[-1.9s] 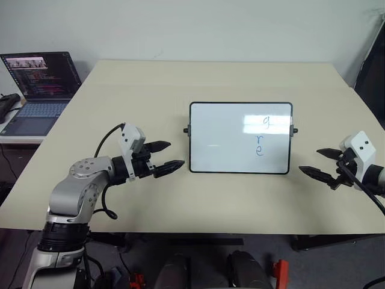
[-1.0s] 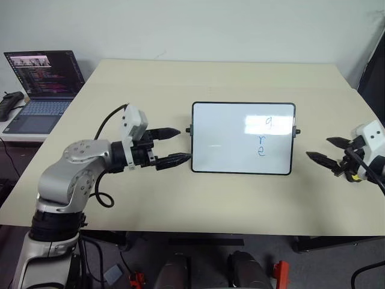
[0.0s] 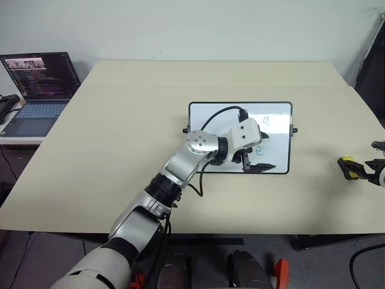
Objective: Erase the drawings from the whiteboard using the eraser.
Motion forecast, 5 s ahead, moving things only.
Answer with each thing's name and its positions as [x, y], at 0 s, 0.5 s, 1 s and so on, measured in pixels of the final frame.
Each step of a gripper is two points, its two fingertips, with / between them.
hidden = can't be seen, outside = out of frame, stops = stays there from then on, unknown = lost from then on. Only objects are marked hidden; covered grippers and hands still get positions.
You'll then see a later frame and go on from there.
yellow and black eraser: [350, 168] [350, 168] [350, 167] [349, 158] [321, 132] [284, 115] [269, 123] [265, 135] [265, 132] [263, 132] [264, 123]
left gripper: [269, 137]/[276, 166] [270, 140]/[277, 170] [269, 141]/[276, 171] [251, 133]/[259, 161] [202, 125]/[212, 151] [172, 125]/[186, 150] [169, 127]/[183, 151] [169, 128]/[183, 152] [169, 128]/[183, 152] [170, 129]/[185, 153] [172, 129]/[187, 154]
right gripper: [365, 162]/[338, 160] [361, 162]/[337, 161] [355, 162]/[338, 160] [351, 153]/[337, 152] [320, 126]/[305, 130] [283, 109]/[269, 115] [268, 116]/[256, 123] [264, 129]/[252, 136] [264, 127]/[253, 134] [262, 126]/[251, 134] [264, 118]/[254, 124]

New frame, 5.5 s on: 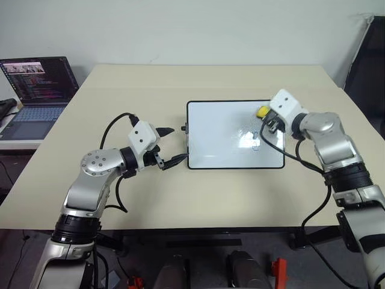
yellow and black eraser: [266, 114] [271, 117] [282, 125] [294, 136] [299, 144] [294, 138] [266, 134] [259, 135] [271, 139] [262, 133] [251, 137]
left gripper: [174, 130]/[189, 155] [175, 129]/[188, 153] [169, 123]/[184, 148] [166, 125]/[181, 149] [164, 127]/[178, 151] [162, 127]/[177, 151] [167, 130]/[181, 154] [167, 132]/[182, 156] stops
right gripper: [266, 109]/[256, 114] [269, 110]/[259, 117] [279, 117]/[266, 125] [288, 129]/[277, 137] [293, 137]/[282, 146] [288, 130]/[276, 139] [264, 127]/[253, 135] [257, 129]/[248, 136] [269, 133]/[263, 141] [260, 127]/[251, 135] [247, 131]/[241, 139]

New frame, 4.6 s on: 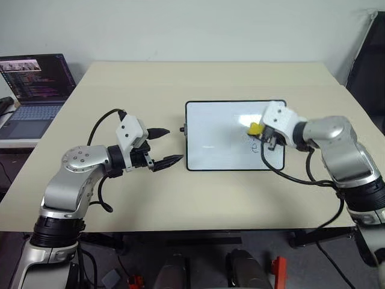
yellow and black eraser: [259, 131] [249, 138] [254, 139] [265, 138] [278, 137] [289, 141] [300, 144] [289, 148] [270, 151] [251, 155] [260, 151]
right gripper: [256, 125]/[247, 133] [245, 132]/[239, 141] [250, 133]/[245, 143] [260, 132]/[257, 141] [272, 131]/[269, 141] [282, 134]/[277, 144] [293, 137]/[285, 148] [282, 141]/[276, 152] [263, 145]/[259, 156] [244, 149]/[243, 160] [254, 145]/[253, 156]

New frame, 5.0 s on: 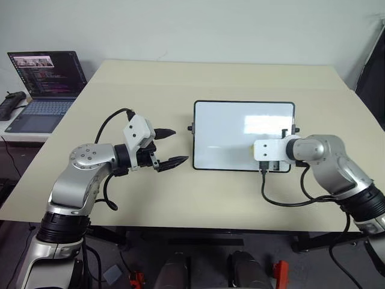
yellow and black eraser: [260, 151] hidden [246, 157] [264, 141] [282, 124] [326, 112] [337, 147] [342, 162] stops
left gripper: [176, 132]/[189, 157] [177, 133]/[189, 158] [177, 132]/[189, 158] [183, 128]/[196, 153] [189, 123]/[202, 149] [208, 116]/[221, 143] [229, 126]/[241, 155] [226, 119]/[239, 147] [155, 102]/[178, 115] [150, 126]/[175, 131] [152, 137]/[176, 140]
right gripper: [254, 145]/[253, 156] [277, 139]/[276, 149] [239, 152]/[238, 163] [259, 134]/[253, 144] [279, 116]/[268, 124] [326, 103]/[311, 108] [338, 136]/[324, 142] [341, 142]/[322, 152] [322, 134]/[297, 143] [317, 140]/[288, 143] [315, 142]/[284, 141]

